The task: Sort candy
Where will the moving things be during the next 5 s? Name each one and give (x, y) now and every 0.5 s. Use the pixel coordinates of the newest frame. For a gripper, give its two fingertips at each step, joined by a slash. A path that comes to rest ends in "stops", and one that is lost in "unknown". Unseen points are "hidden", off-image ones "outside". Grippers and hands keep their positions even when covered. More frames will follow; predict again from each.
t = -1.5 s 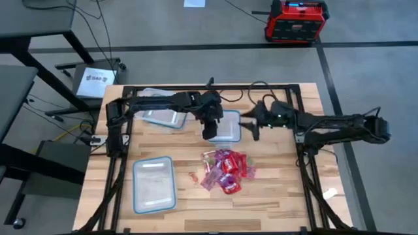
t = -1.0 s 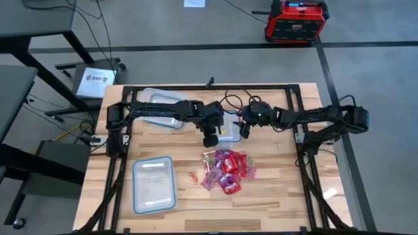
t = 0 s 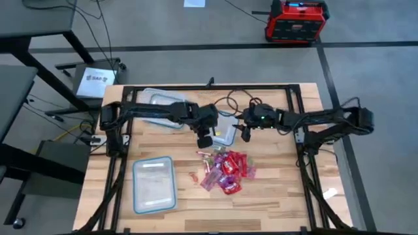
small clear lid with blue rim: (219, 128) (220, 125) (220, 122) (220, 120) (219, 119) (219, 119) (219, 117) (219, 115) stops
small clear plastic container: (219, 130) (220, 127) (220, 124) (220, 122) (219, 121) (219, 120) (219, 119) (219, 117) stops
left gripper: (213, 133)/(216, 131) (213, 127)/(216, 126) (213, 122)/(216, 121) (214, 120)/(217, 119) (216, 120)/(218, 120) (217, 121)/(220, 120) (219, 121)/(222, 120) (221, 121)/(224, 121) (223, 123)/(225, 123) (221, 121)/(224, 120) (216, 117)/(218, 116)
right gripper: (232, 125)/(234, 117) (236, 132)/(238, 124) (240, 138)/(241, 130) (239, 140)/(239, 134) (234, 140)/(235, 134) (229, 140)/(230, 135) (226, 139)/(227, 134) (225, 137)/(226, 132) (223, 138)/(225, 132) (233, 138)/(233, 131) (238, 142)/(238, 135)

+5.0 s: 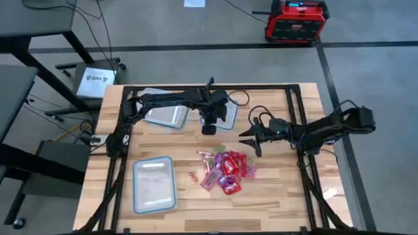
small clear lid with blue rim: (219, 113) (222, 114) (226, 115) stops
small clear plastic container: (219, 115) (222, 116) (226, 117) stops
right gripper: (238, 142)/(238, 135) (238, 139)/(239, 134) (238, 137)/(239, 132) (237, 135)/(239, 130) (236, 135)/(238, 131) (236, 137)/(238, 133) (235, 139)/(237, 135) (235, 136)/(234, 132) (229, 120)/(230, 115) (229, 125)/(230, 120) (238, 132)/(239, 128)

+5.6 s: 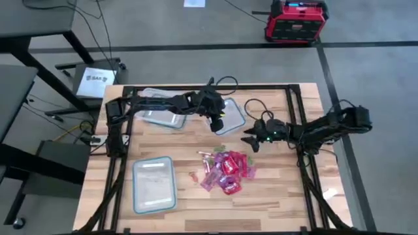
small clear lid with blue rim: (225, 116) (224, 117) (222, 117) (220, 116) (213, 117) (213, 117) (212, 116) (211, 116) (211, 116) stops
small clear plastic container: (225, 118) (224, 119) (222, 119) (220, 118) (213, 119) (213, 119) (212, 117) (211, 117) (211, 118) (212, 119) (212, 123)
left gripper: (217, 116)/(219, 116) (217, 120)/(220, 119) (216, 121)/(219, 120) (217, 121)/(220, 120) (210, 119)/(212, 118) (202, 119)/(205, 119) (202, 118)/(205, 117) (201, 119)/(203, 119) stops
right gripper: (240, 139)/(243, 132) (235, 133)/(239, 127) (231, 137)/(233, 131) (233, 141)/(231, 135) (230, 138)/(229, 130) (220, 136)/(219, 130) (218, 116)/(221, 108) (219, 137)/(219, 131) (211, 134)/(214, 130) (206, 130)/(210, 128) (208, 121)/(211, 119)

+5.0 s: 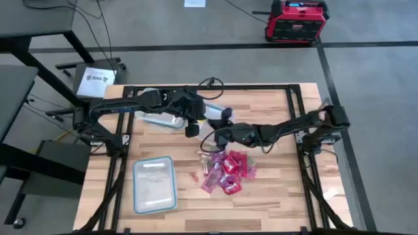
small clear lid with blue rim: (214, 114) (238, 97) (242, 108) (245, 119) (248, 128) stops
small clear plastic container: (212, 123) (209, 128) (208, 127) (207, 127) (206, 127) (206, 127) (223, 125) (244, 123) (247, 125) stops
left gripper: (199, 121)/(201, 120) (186, 108)/(188, 106) (184, 109)/(186, 107) (182, 110)/(184, 108) (181, 111)/(183, 109) stops
right gripper: (208, 121)/(211, 119) (245, 98)/(247, 95) (248, 100)/(252, 96) (252, 103)/(256, 98) (250, 106)/(255, 101) (226, 115)/(229, 112) (236, 113)/(239, 111) (255, 108)/(258, 107) (259, 111)/(261, 110) (261, 112)/(264, 111) (266, 125)/(268, 123)

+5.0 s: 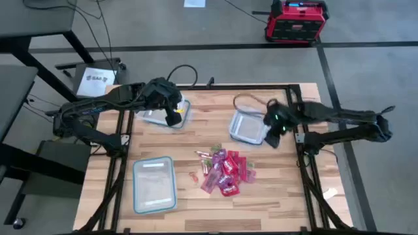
small clear lid with blue rim: (248, 128) (248, 127) (246, 121) (244, 117) (243, 115) (246, 110) (252, 104) (252, 104) (256, 105) (260, 105) (263, 106)
small clear plastic container: (250, 125) (249, 125) (247, 119) (246, 116) (244, 112) (246, 107) (252, 102) (252, 102) (256, 103) (260, 103) (263, 104)
right gripper: (266, 125)/(268, 123) (259, 139)/(261, 137) (254, 134)/(256, 132) (251, 130)/(253, 128) (243, 127)/(245, 125) (245, 122)/(247, 120) (254, 116)/(257, 114) (236, 128)/(238, 125) (242, 127)/(244, 124) (247, 126)/(250, 123) (250, 126)/(252, 123)

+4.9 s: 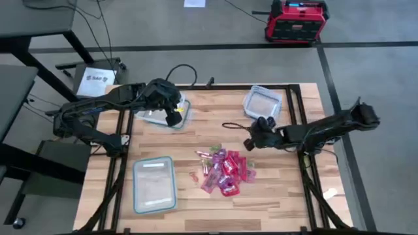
large container with blue-rimmed lid: (154, 185) (154, 185) (154, 185) (154, 185) (169, 160) (172, 153) (172, 151) (185, 151) (201, 132) (207, 130) (214, 128)
left gripper: (179, 112)/(181, 110) (174, 130)/(177, 128) (169, 149)/(172, 147) (164, 171)/(167, 169) (176, 154)/(178, 152) (181, 137)/(184, 135) (174, 153)/(177, 151) (178, 156)/(181, 154) (183, 138)/(185, 136) (193, 134)/(195, 131) (202, 130)/(204, 125)
right gripper: (251, 125)/(254, 122) (243, 129)/(246, 126) (236, 133)/(239, 129) (233, 134)/(236, 129) (233, 134)/(236, 129) (231, 134)/(234, 128) (212, 131)/(214, 124) (200, 134)/(200, 125) (219, 125)/(219, 117) (227, 132)/(228, 125) (236, 140)/(237, 133)

